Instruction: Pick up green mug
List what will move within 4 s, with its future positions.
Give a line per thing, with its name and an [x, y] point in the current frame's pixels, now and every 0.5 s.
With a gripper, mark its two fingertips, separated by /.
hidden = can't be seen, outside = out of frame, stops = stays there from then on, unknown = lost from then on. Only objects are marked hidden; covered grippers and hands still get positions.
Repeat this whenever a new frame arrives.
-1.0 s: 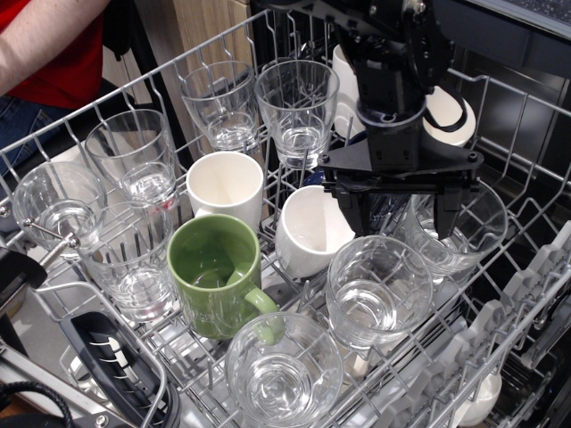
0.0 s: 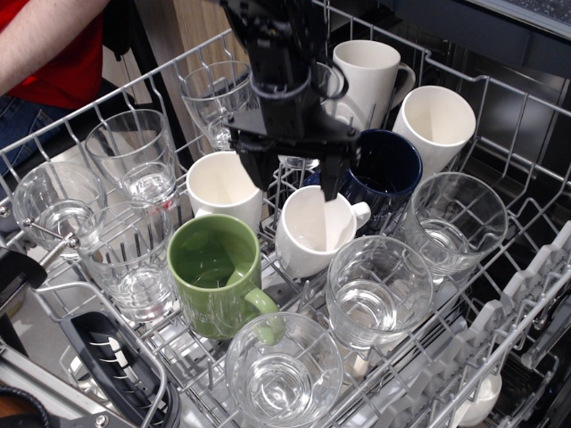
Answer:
green mug: [219, 276] [219, 276] [219, 276] [219, 276] [219, 276] [218, 276] [208, 272] [218, 250] [244, 205]
black robot gripper: [264, 191]/[329, 200] [239, 212]/[300, 225] [214, 232]/[271, 250] [217, 263]/[272, 281] [225, 283]/[278, 301] [229, 284]/[268, 298] [227, 277]/[254, 289] [238, 246]/[262, 257] [269, 189]/[295, 201]

